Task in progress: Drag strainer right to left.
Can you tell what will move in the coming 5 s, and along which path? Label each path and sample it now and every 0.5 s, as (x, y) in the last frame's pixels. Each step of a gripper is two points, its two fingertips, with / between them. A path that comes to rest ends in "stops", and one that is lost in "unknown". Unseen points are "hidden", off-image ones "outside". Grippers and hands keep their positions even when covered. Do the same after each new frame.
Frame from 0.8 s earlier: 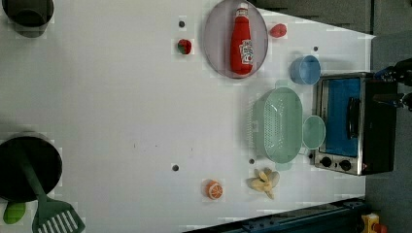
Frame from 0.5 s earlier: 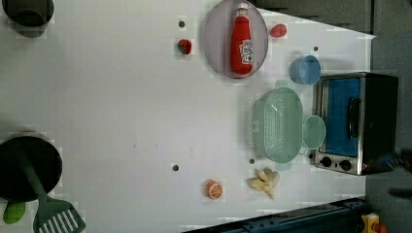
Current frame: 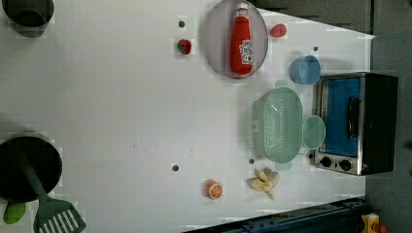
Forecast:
green oval strainer: (278, 126) (278, 126) (278, 126) (278, 126) (268, 126) (256, 127) (237, 134) (223, 136) (202, 131) (180, 134) (170, 133)
black robot gripper: outside (290, 127)/(299, 154) (271, 123)/(276, 149) (264, 116)/(266, 143) (254, 114)/(255, 142) (240, 113)/(242, 142) (218, 121)/(222, 152) (201, 119)/(203, 153) (178, 116)/(181, 151) (153, 120)/(156, 156) (141, 118)/(145, 155)

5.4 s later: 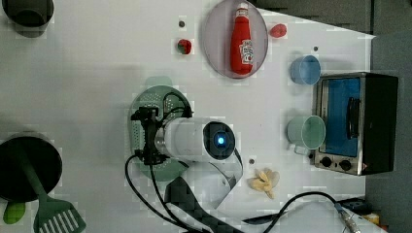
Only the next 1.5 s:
black robot gripper: (133, 117)/(136, 154) (156, 125)/(162, 161) (245, 88)/(256, 125) outside

